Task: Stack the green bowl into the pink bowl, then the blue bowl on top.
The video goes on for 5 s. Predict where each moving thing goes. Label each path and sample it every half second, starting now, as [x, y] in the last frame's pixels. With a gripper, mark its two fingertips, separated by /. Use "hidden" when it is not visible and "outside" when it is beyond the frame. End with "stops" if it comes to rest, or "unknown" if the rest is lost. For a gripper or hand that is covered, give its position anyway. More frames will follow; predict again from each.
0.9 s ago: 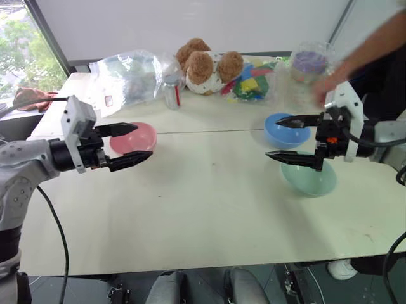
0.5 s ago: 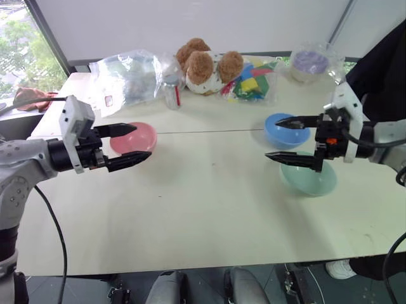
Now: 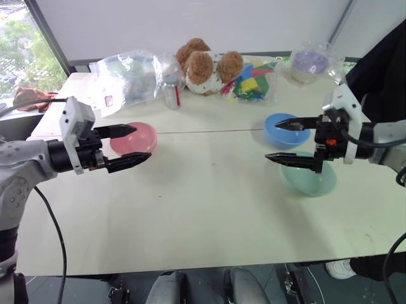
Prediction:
pink bowl: [133, 141] [133, 141] [136, 139] [198, 158] [217, 165] [213, 165] [213, 165] [213, 165] [213, 165] [213, 165] [208, 165]
green bowl: [309, 174] [309, 174] [309, 174] [312, 175] [313, 175] [310, 174] [310, 174] [278, 164] [218, 159] [215, 163] [208, 164]
left gripper: [137, 129]/[152, 155] [128, 137]/[140, 162] [138, 147]/[146, 158] [191, 170]/[194, 180] [216, 177]/[206, 193] [193, 129]/[185, 161] [151, 116]/[155, 144] [139, 112]/[146, 140] [133, 106]/[143, 134] [130, 108]/[141, 137] [134, 108]/[146, 137]
right gripper: [274, 125]/[265, 156] [275, 127]/[265, 157] [281, 128]/[270, 159] [286, 129]/[273, 160] [292, 132]/[277, 163] [300, 146]/[285, 172] [296, 186]/[285, 201] [278, 175]/[266, 185] [226, 164]/[221, 178] [245, 125]/[238, 150] [268, 127]/[260, 147]

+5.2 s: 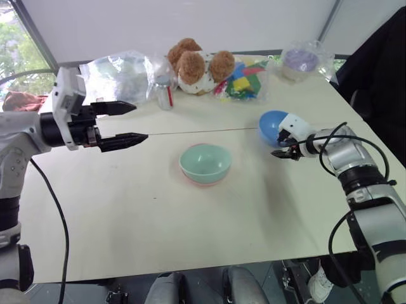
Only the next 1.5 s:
blue bowl: [281, 129] [264, 113] [221, 144] [213, 160]
left gripper: [137, 107]/[149, 136] [136, 114]/[145, 143] [134, 116]/[144, 144] [133, 117]/[144, 145]
right gripper: [277, 139]/[270, 153] [263, 125]/[255, 135] [227, 150]/[226, 166] [226, 136]/[231, 165]

